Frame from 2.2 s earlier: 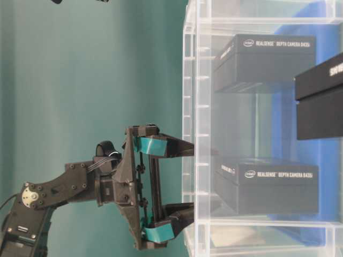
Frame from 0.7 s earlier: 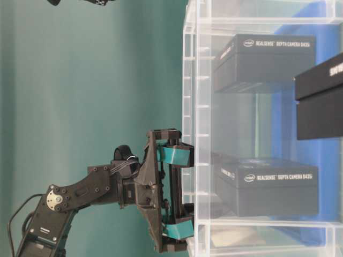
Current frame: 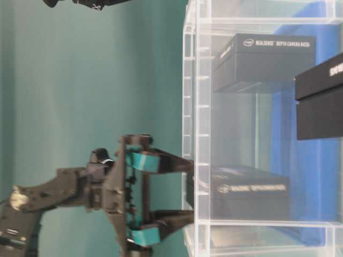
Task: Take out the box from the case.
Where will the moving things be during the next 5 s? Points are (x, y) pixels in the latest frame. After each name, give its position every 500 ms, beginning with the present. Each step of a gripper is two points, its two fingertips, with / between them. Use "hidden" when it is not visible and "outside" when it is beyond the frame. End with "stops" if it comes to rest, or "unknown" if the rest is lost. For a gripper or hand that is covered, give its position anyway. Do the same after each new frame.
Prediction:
black RealSense camera box: (239, 195) (176, 179) (121, 183) (121, 184) (121, 184) (122, 187) (122, 203) (149, 221) (196, 236) (248, 249) (323, 251)
robot's left gripper: (209, 206)/(208, 170) (150, 192)/(147, 155) (100, 197)/(95, 160) (100, 198)/(95, 161) (100, 198)/(95, 161) (100, 199)/(95, 161) (95, 215)/(91, 170) (84, 251)/(78, 189) outside/(94, 223) outside/(193, 237) outside

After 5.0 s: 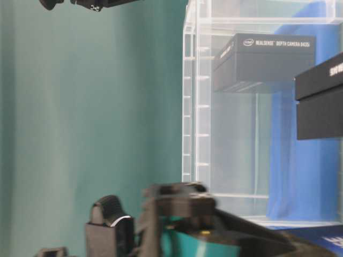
black RealSense camera box: (327, 251) (332, 252) (334, 249) stops
robot's left gripper: outside outside outside outside/(320, 237) outside/(151, 228) outside/(92, 243) outside outside outside outside outside

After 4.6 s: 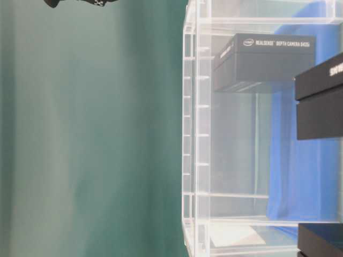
robot's right gripper: outside outside (169, 11)/outside (173, 61)/(181, 6) (181, 93)/(190, 37) (182, 96)/(192, 39) (182, 96)/(192, 40) (182, 96)/(192, 40) (182, 96)/(192, 40) (189, 97)/(198, 41) (205, 100)/(212, 44)

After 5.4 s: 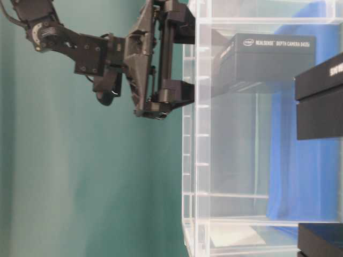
black RealSense camera box: (264, 64) (263, 64) (263, 63) (231, 58) (197, 53) (155, 52) (144, 48) (133, 41) (121, 25) (113, 10) (135, 6)
robot's right gripper: (219, 98)/(224, 42) (232, 103)/(237, 47) (232, 96)/(236, 54) (226, 93)/(229, 52) (166, 80)/(170, 38) (122, 80)/(128, 39) (109, 78)/(114, 36) (100, 69)/(104, 24) (87, 59)/(92, 6) (68, 31)/outside (65, 16)/outside

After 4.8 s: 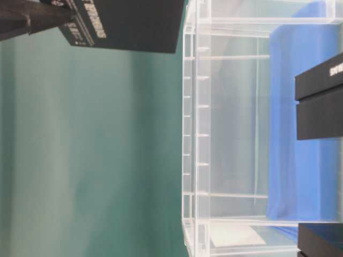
black RealSense camera box: (116, 6) (162, 6) (262, 5) (312, 4) (320, 4) (329, 2) (332, 3) stops
robot's right gripper: (63, 20)/outside (94, 22)/outside (226, 12)/outside outside outside (310, 8)/outside (282, 9)/outside (161, 27)/outside (123, 26)/outside outside outside

